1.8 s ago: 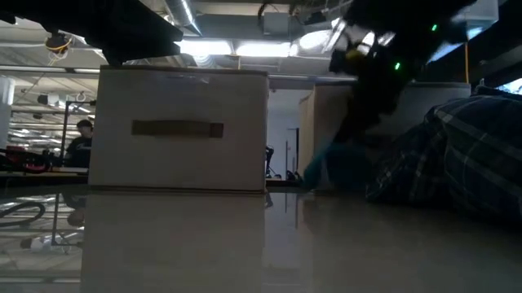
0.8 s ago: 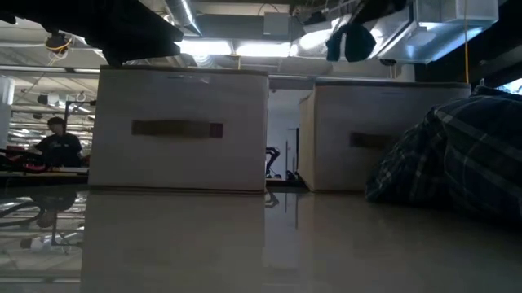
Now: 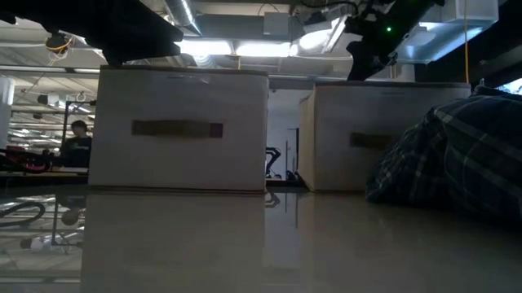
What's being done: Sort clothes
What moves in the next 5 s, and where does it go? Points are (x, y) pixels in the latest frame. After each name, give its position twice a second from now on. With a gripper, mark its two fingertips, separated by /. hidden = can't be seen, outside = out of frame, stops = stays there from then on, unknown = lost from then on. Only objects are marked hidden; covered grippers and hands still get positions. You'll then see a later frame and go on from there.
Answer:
blue plaid garment: (460, 159) (460, 159) (460, 159) (460, 159) (458, 161) (452, 165) (447, 172) (441, 170) (432, 133) (387, 100) (360, 77)
right gripper: (346, 83)/(357, 83) (352, 57)/(360, 63) (398, 25)/(405, 39) (442, 14)/(464, 32) (463, 62)/(501, 75) (462, 122)/(504, 129) (463, 154)/(493, 157) (462, 134)/(479, 137) (419, 64)/(432, 68) outside outside

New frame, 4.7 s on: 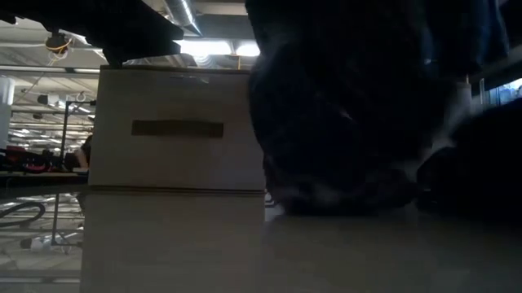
blue plaid garment: (359, 94) (361, 66) (362, 39) (364, 37) (366, 50) (359, 85) hidden hidden hidden hidden hidden
right gripper: outside outside outside outside (364, 11)/(372, 14) (360, 62)/(368, 64) (367, 112)/(376, 114) (367, 138)/(378, 140) (364, 137)/(385, 139) (371, 108)/(387, 111) (384, 73)/(398, 75)

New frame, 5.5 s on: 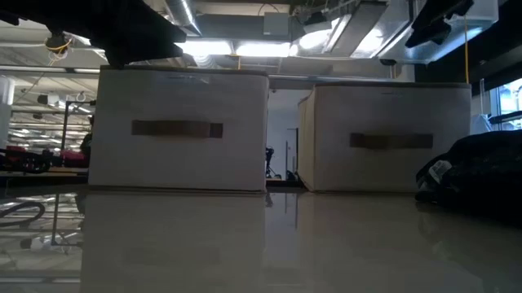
black garment: (478, 173) (478, 173) (478, 173) (478, 174) (476, 176) (468, 177) (436, 169) (414, 124) (405, 74) (404, 55) (402, 53)
right gripper: (405, 45)/(439, 44) (421, 24)/(439, 39) (482, 56)/(504, 83) (498, 112)/(520, 129) (501, 162)/(520, 165) (496, 166)/(511, 168) (458, 131)/(471, 133) (428, 37)/(440, 39) outside outside outside

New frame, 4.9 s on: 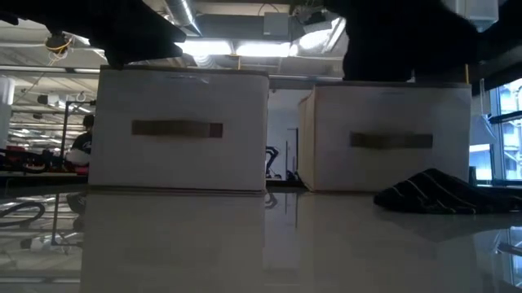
black garment: (404, 47) (398, 79) (391, 110) hidden hidden hidden hidden hidden hidden hidden hidden
black striped sock: (442, 195) (442, 195) (442, 195) (442, 195) (442, 195) (442, 195) (442, 195) (442, 195) (442, 195) (434, 187) (393, 144)
right gripper: outside outside (349, 106)/(358, 108) (350, 127)/(363, 129) (352, 116)/(367, 118) (351, 74)/(361, 79) (357, 43)/(378, 40) (380, 56)/(397, 80) (416, 160)/(443, 156) (419, 182)/(435, 182) (391, 122)/(402, 123)

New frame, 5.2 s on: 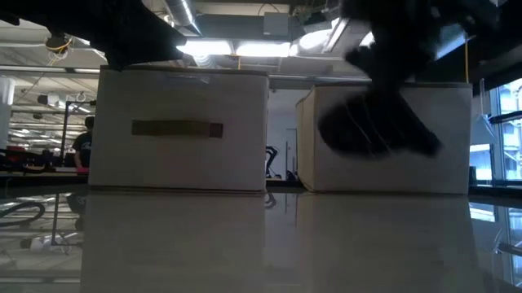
black striped sock: (377, 127) (294, 56) (238, 44) hidden hidden hidden hidden hidden hidden hidden hidden
left gripper: (187, 40)/(184, 55) (187, 39)/(184, 55) (187, 38)/(184, 55) (187, 37)/(184, 54) (184, 24)/(187, 43) (187, 8)/(189, 24) (161, 24)/(164, 33) (135, 32)/(139, 37) (123, 33)/(126, 38) (122, 38)/(125, 44) (123, 48)/(126, 53)
right gripper: (380, 98)/(389, 99) (301, 35)/(309, 38) (243, 34)/(251, 37) (243, 30)/(266, 33) outside (402, 28)/(414, 20) (411, 44)/(425, 32) (421, 60)/(436, 51) (427, 67)/(440, 64) stops

